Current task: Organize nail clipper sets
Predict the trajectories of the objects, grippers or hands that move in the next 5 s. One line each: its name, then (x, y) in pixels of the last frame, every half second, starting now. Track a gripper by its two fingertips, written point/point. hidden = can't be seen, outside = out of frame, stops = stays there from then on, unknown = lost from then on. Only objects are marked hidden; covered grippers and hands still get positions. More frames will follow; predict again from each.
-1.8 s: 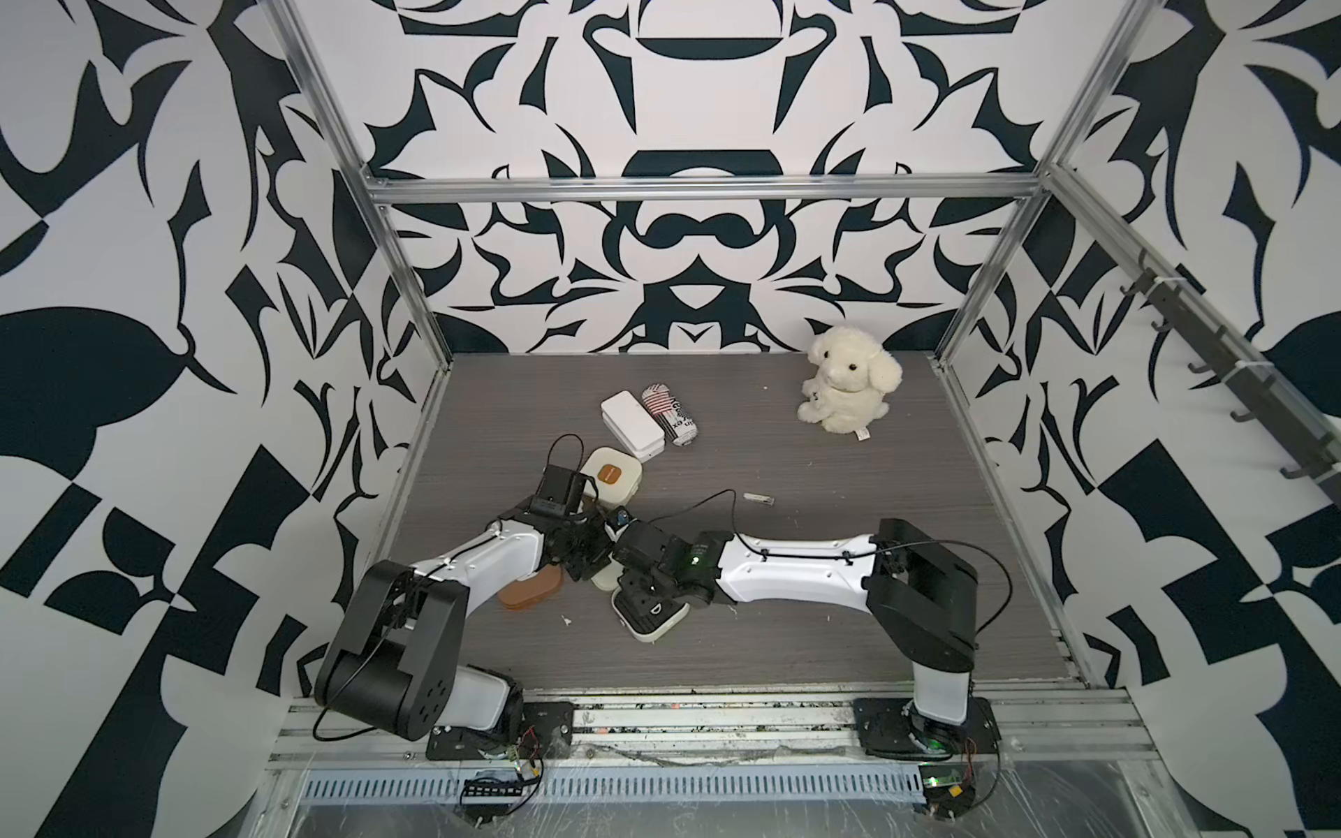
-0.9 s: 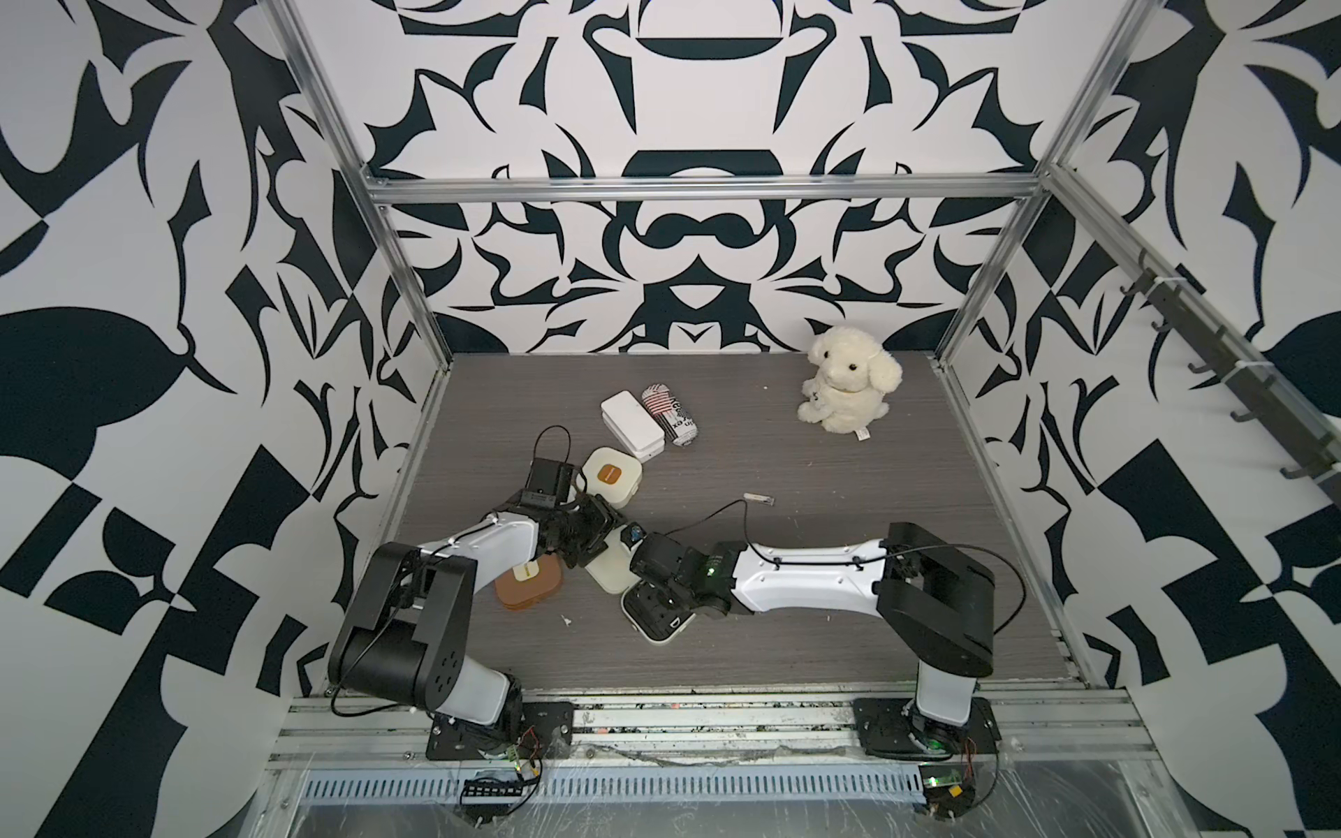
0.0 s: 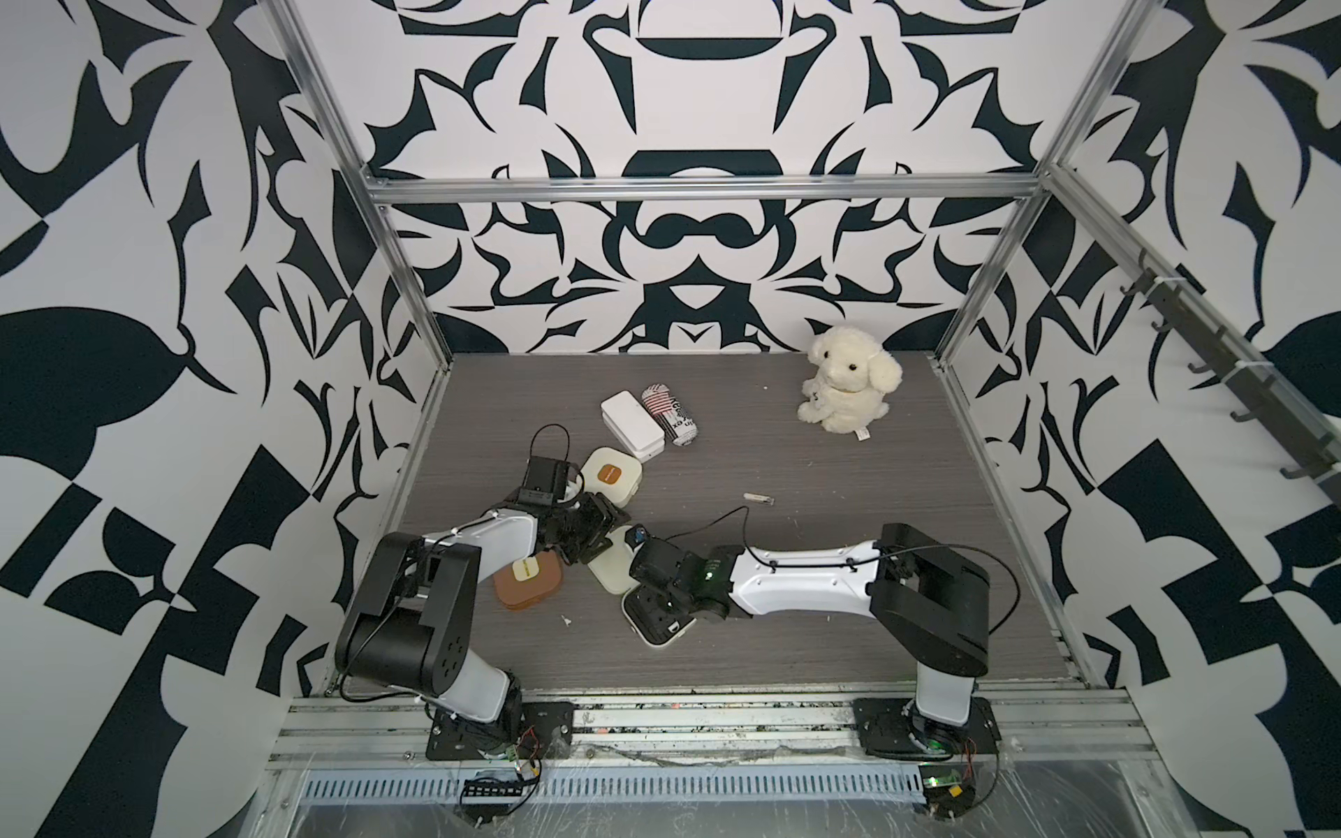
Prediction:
robot's right gripper: (645, 605)/(653, 598) (643, 609)/(651, 602) (641, 612)/(649, 605) (637, 609)/(646, 602) (637, 608)/(652, 597) (639, 609)/(657, 594) (636, 598)/(653, 584) (643, 601)/(647, 598) (642, 602)/(645, 599) (645, 599)/(652, 594) (754, 524)/(775, 522)

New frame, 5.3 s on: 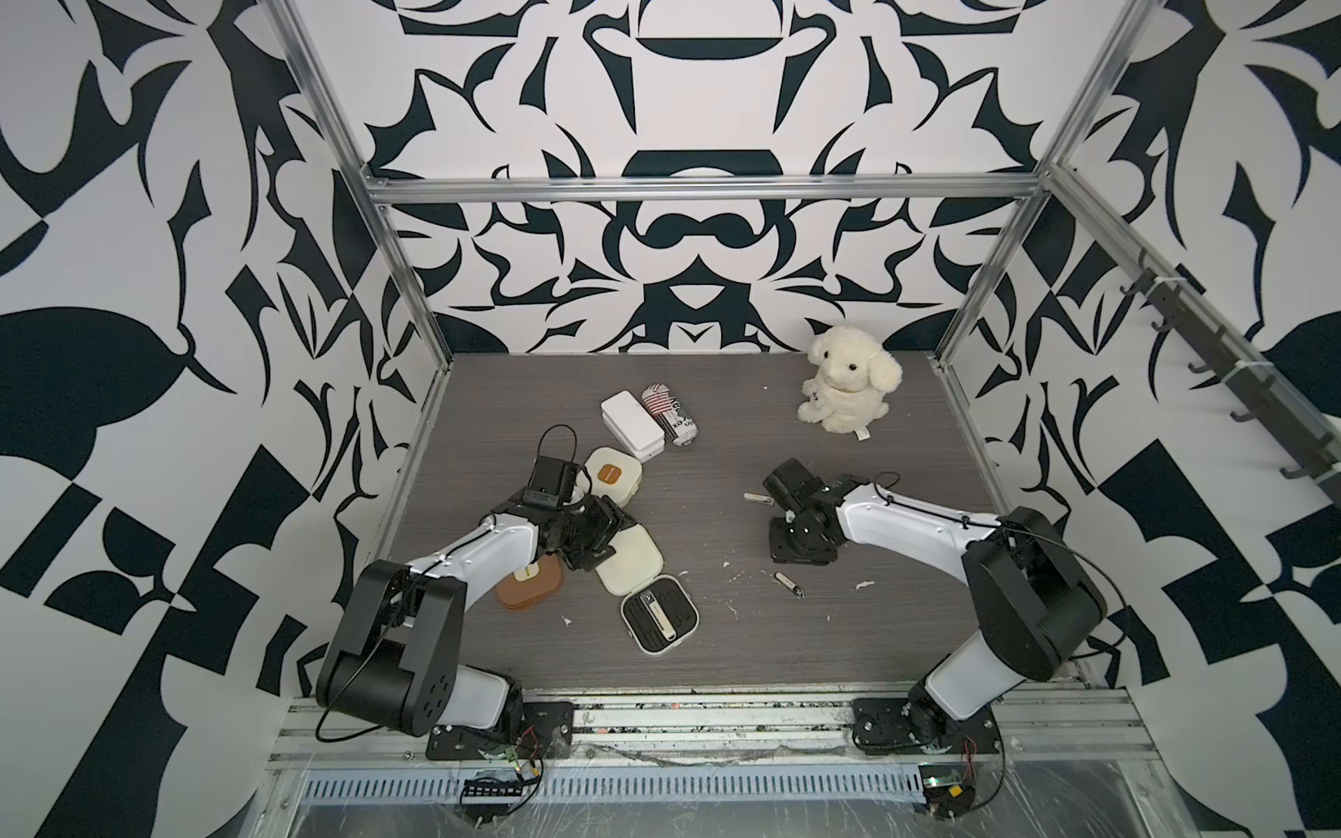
medium nail clipper: (788, 582) (788, 582) hidden hidden hidden (754, 572) (754, 572) (756, 572) (757, 572) (758, 572) (742, 574)
robot's right gripper: (774, 553)/(797, 552) (768, 577)/(796, 578) (763, 590)/(791, 591) (735, 601)/(764, 600) (707, 581)/(735, 580) (701, 557)/(729, 552) (728, 571)/(754, 559) (735, 575)/(756, 563) (744, 562)/(753, 558) (744, 562)/(752, 559) (730, 562)/(735, 560)

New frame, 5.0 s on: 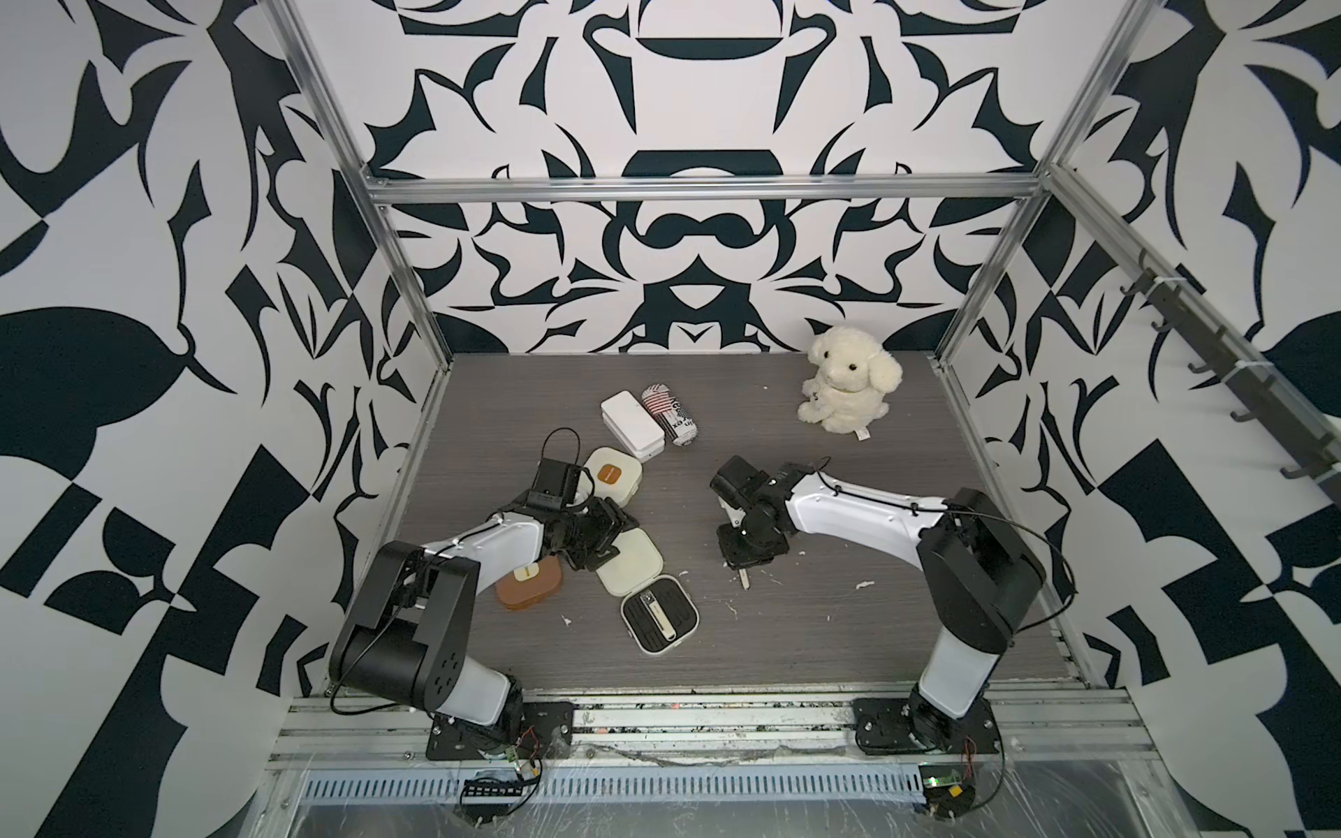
medium nail clipper: (742, 574) (705, 590) (668, 605) (672, 610) stops
robot's right gripper: (730, 562)/(735, 560) (655, 577)/(660, 574) (651, 590)/(656, 586) (656, 595)/(661, 592) stops

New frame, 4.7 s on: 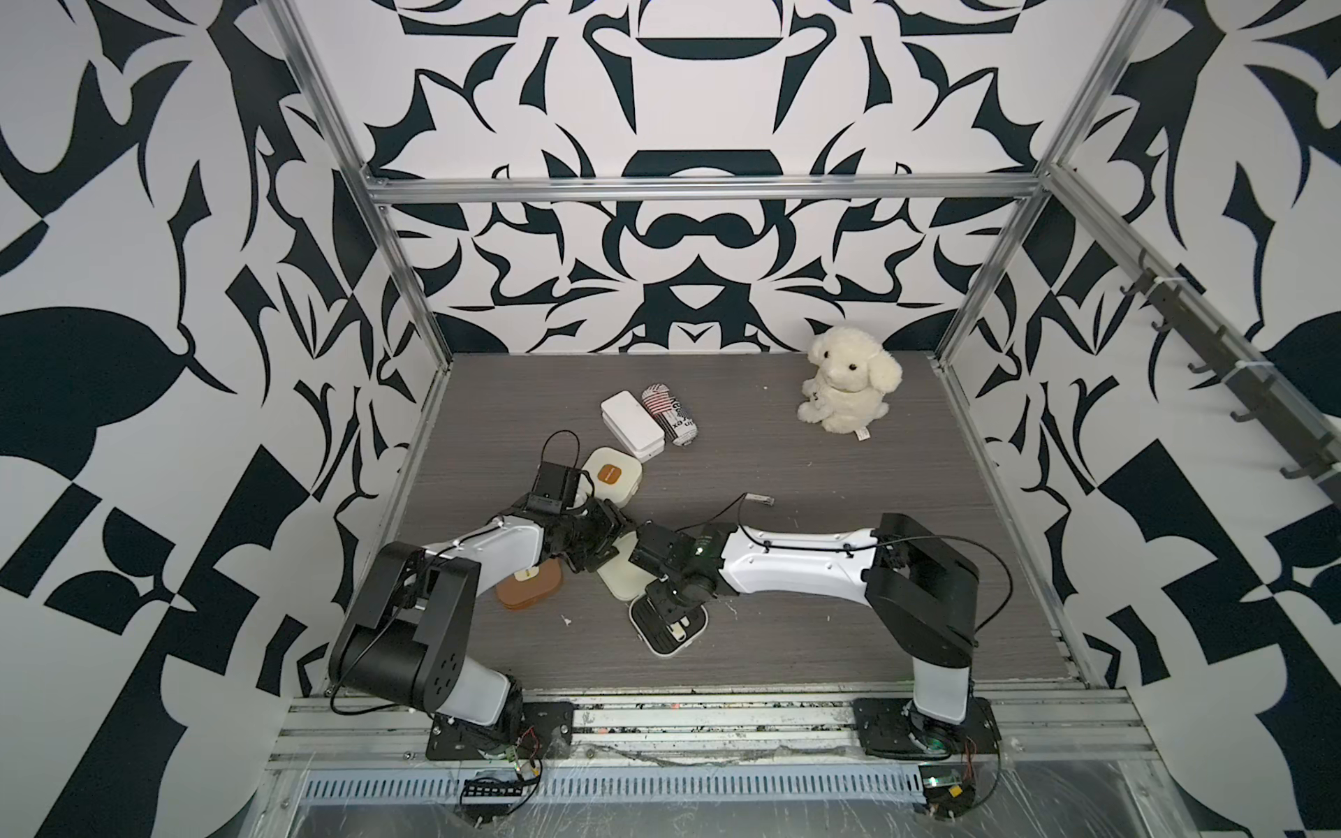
robot's right gripper: (663, 602)/(670, 596) (656, 591)/(666, 584) (657, 579)/(663, 575) (668, 595)/(670, 593) (667, 599)/(673, 595) (673, 600)/(676, 597) (675, 601)/(679, 598) (672, 597)/(679, 592) (670, 605)/(677, 600) (667, 604)/(677, 597) (723, 492)/(745, 488)

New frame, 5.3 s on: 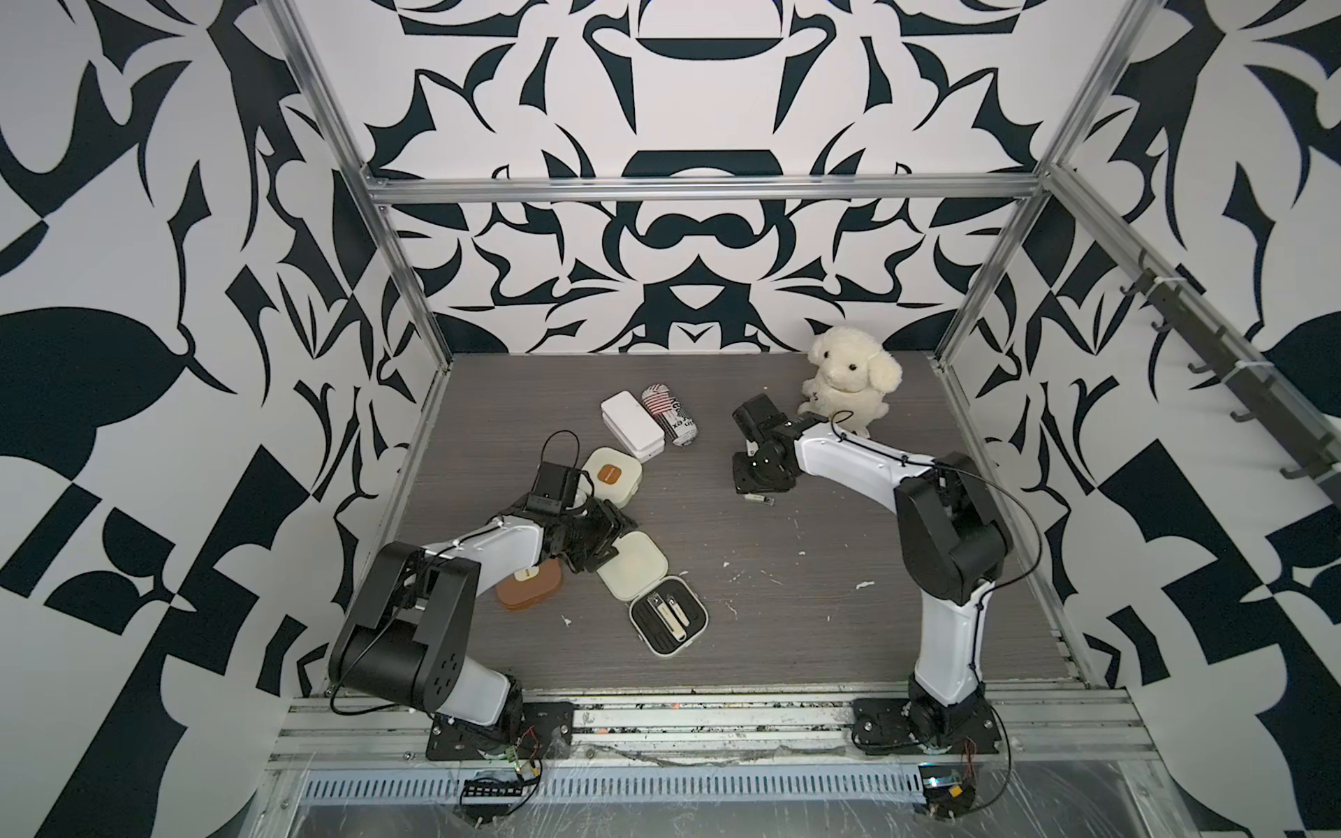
small nail clipper: (756, 499) (756, 499) (756, 499) hidden (780, 511) (780, 511) (777, 509) (759, 513) (712, 566) (689, 603) (689, 607)
robot's right gripper: (733, 482)/(756, 479) (726, 486)/(746, 483) (720, 508)/(739, 504) (752, 523)/(772, 520) (753, 495)/(774, 492) (764, 503)/(783, 500) (768, 498)/(777, 496) (761, 498)/(766, 497) (683, 556)/(688, 553) (670, 583)/(675, 579) (669, 586)/(674, 582)

